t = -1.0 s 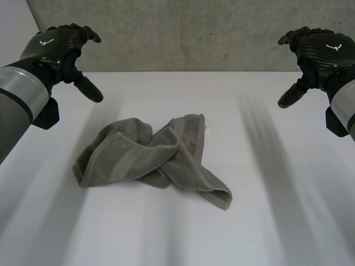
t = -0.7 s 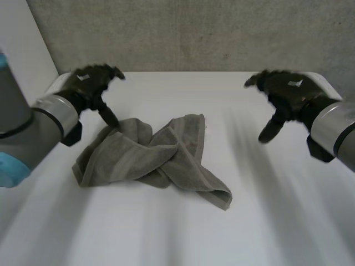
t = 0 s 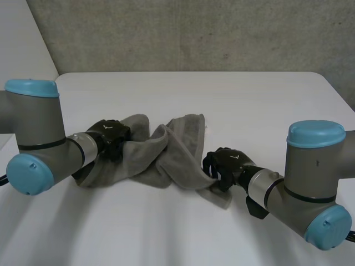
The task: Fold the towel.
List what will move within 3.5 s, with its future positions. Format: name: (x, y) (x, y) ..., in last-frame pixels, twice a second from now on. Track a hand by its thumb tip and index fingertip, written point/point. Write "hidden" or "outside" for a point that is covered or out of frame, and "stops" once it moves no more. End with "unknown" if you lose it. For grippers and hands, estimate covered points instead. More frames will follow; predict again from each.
gray towel: (156, 156) (150, 104) (165, 80) (170, 157) (178, 151) (185, 144) (186, 137) (188, 130)
left hand: (118, 160)/(128, 140) (89, 68)/(92, 58) (85, 121)/(89, 105) (100, 179)/(112, 145) (84, 144)/(93, 123) (69, 116)/(75, 106) (60, 116)/(66, 107) (51, 116)/(57, 107)
right hand: (221, 187)/(208, 176) (229, 89)/(217, 78) (260, 101)/(249, 91) (251, 158)/(241, 149) (269, 138)/(259, 130) (286, 119)/(277, 113) (302, 112)/(293, 105) (318, 105)/(310, 96)

